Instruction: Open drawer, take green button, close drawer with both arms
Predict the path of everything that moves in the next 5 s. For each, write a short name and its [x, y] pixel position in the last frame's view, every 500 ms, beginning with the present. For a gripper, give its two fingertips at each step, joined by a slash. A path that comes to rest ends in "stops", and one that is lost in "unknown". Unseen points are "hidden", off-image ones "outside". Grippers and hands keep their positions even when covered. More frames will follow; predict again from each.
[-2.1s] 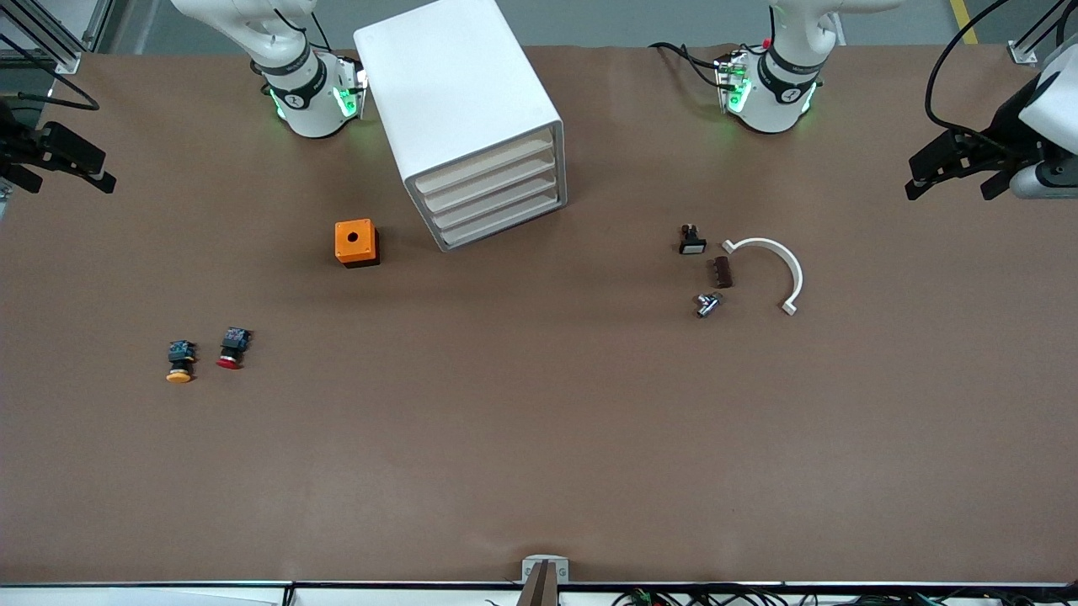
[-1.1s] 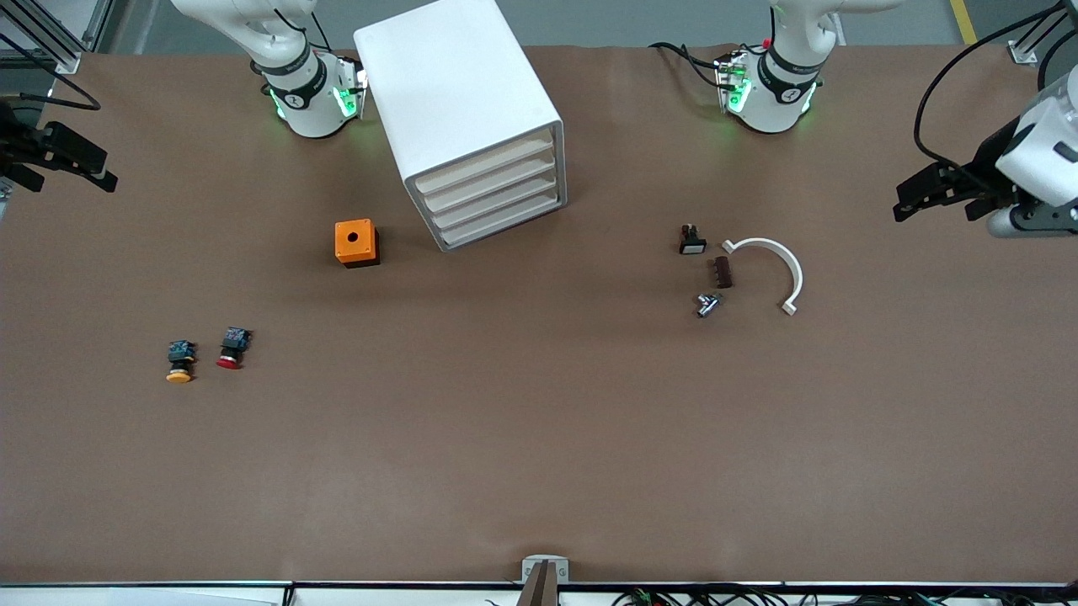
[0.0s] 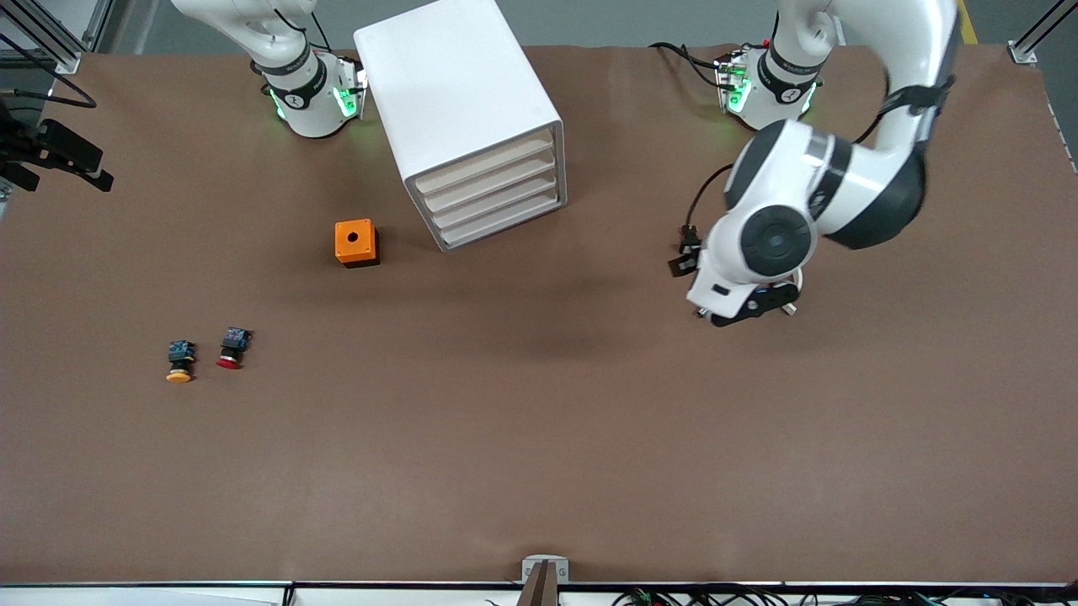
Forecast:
white drawer: [485, 165] [485, 165] [485, 165] [485, 165] [485, 165] [485, 165] [485, 165] [485, 165] [486, 167] [489, 177] [501, 212]
green push button: hidden hidden hidden hidden hidden hidden hidden hidden hidden [506, 189] [517, 222]
robot's left gripper: [685, 263]/[735, 243] [612, 276]/[646, 240] [579, 283]/[591, 238] [555, 272]/[554, 232] [536, 232]/[534, 203] [538, 211]/[537, 194] [534, 193]/[533, 177] [531, 183]/[531, 176] [531, 181]/[531, 178] [537, 192]/[537, 189] [554, 233]/[554, 230]
robot's right gripper: [39, 185]/[108, 185] [40, 185]/[109, 185] [40, 185]/[109, 185] [41, 184]/[110, 184] [41, 183]/[110, 183] [41, 183]/[110, 183] [46, 187]/[114, 187] [70, 221]/[134, 222] [76, 260]/[141, 261] [126, 265]/[184, 274] [266, 242]/[315, 272]

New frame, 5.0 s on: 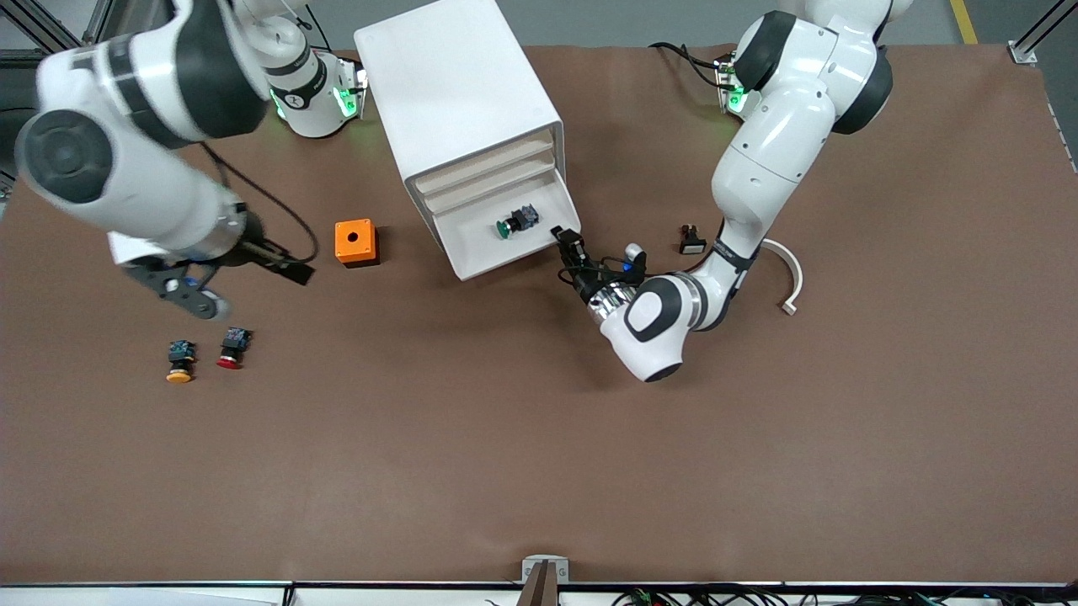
white drawer: [500, 210] [507, 227] stops
green push button: [517, 221] [520, 241] [523, 247] [524, 247] [524, 247] [524, 247] [524, 247] [467, 255] [404, 263] [305, 285] [248, 320]
robot's left gripper: [553, 230]/[552, 227] [555, 253]/[554, 249] [560, 263]/[559, 257] [560, 286]/[559, 263] [558, 299]/[568, 264] [576, 319]/[597, 277] [594, 338]/[626, 301] [587, 356]/[626, 328] [579, 360]/[620, 334] [563, 341]/[601, 314] [540, 311]/[579, 289]
robot's right gripper: [253, 244]/[304, 273] [353, 235]/[393, 272] [459, 228]/[493, 265] [501, 225]/[530, 260] [511, 225]/[538, 260] [515, 226]/[541, 259] [519, 232]/[538, 257] [519, 241]/[531, 257] [430, 241]/[450, 253] [297, 268]/[321, 274] [229, 318]/[252, 320]

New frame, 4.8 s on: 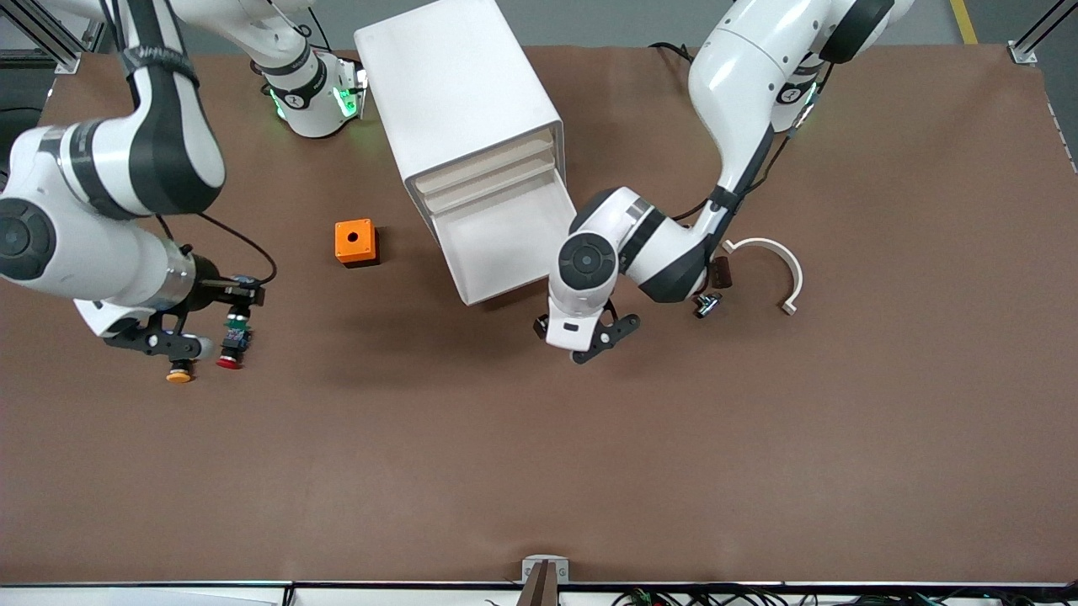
white drawer: [510, 234] [510, 234] [504, 220] [494, 194] [489, 176] [486, 168] stops
green push button: [239, 313] [256, 327] [272, 338] [281, 342] [285, 345] stops
robot's left gripper: [550, 326]/[589, 302] [535, 303]/[574, 281] [513, 278]/[553, 260] [494, 252]/[535, 237] [484, 236]/[524, 222] [476, 224]/[516, 210] [474, 220]/[514, 207] [476, 235]/[517, 220] [509, 291]/[551, 267] [587, 352]/[622, 318] [620, 351]/[658, 316]
robot's right gripper: [234, 297]/[258, 301] [247, 326]/[268, 328] [266, 331]/[286, 333] [275, 334]/[294, 336] [277, 340]/[296, 342] [278, 344]/[299, 347] [263, 341]/[305, 346] [247, 338]/[291, 344] [198, 312]/[247, 315] [130, 268]/[184, 269] [108, 259]/[168, 258]

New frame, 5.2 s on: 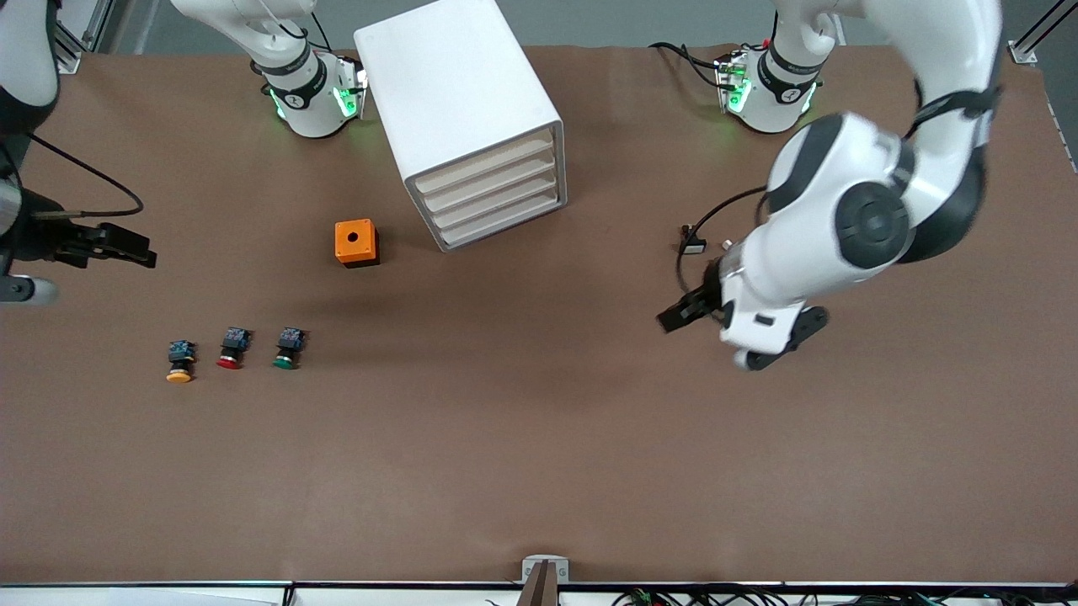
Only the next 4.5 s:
robot's left gripper: [664, 320]/[709, 291] [798, 212]/[860, 204] [829, 188]/[890, 186] [862, 190]/[922, 191] [885, 192]/[948, 192] [906, 198]/[972, 198] [922, 220]/[992, 219] stops
robot's right gripper: [90, 261]/[153, 261] [48, 225]/[115, 227] [24, 214]/[90, 219] [35, 204]/[102, 206] [46, 183]/[112, 183] [32, 176]/[101, 177] [29, 179]/[98, 179] [22, 178]/[93, 179] stops

